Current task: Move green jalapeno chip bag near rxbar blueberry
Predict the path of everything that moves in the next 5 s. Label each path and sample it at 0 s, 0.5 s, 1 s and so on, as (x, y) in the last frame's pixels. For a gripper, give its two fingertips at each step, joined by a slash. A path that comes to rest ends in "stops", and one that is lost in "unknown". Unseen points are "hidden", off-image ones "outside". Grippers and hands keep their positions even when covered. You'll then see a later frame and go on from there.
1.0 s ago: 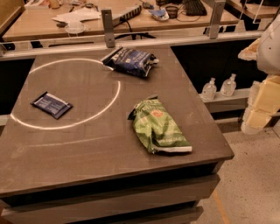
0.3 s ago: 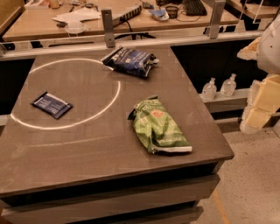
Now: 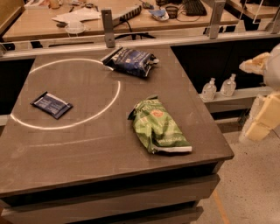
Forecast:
green jalapeno chip bag: (158, 126) (158, 126) (158, 126) (158, 126) (158, 126) (157, 123) (154, 114) (141, 106) (126, 93) (111, 83) (94, 75)
robot gripper: (243, 140)/(240, 67) (222, 153)/(225, 80) (214, 157)/(220, 85) (193, 157)/(215, 92) (164, 157)/(201, 102) (154, 152)/(187, 108) (150, 138)/(168, 113) (148, 119)/(156, 106) (138, 94)/(142, 87) (121, 81)/(125, 75) (104, 71)/(108, 66)

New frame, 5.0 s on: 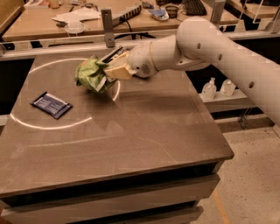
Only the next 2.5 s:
green jalapeno chip bag: (94, 75) (88, 81) (82, 86) stops
robot gripper: (104, 71)/(108, 66) (93, 83)/(97, 65) (81, 95)/(86, 64) (91, 103)/(96, 57) (114, 100)/(128, 56) (132, 98)/(154, 56)

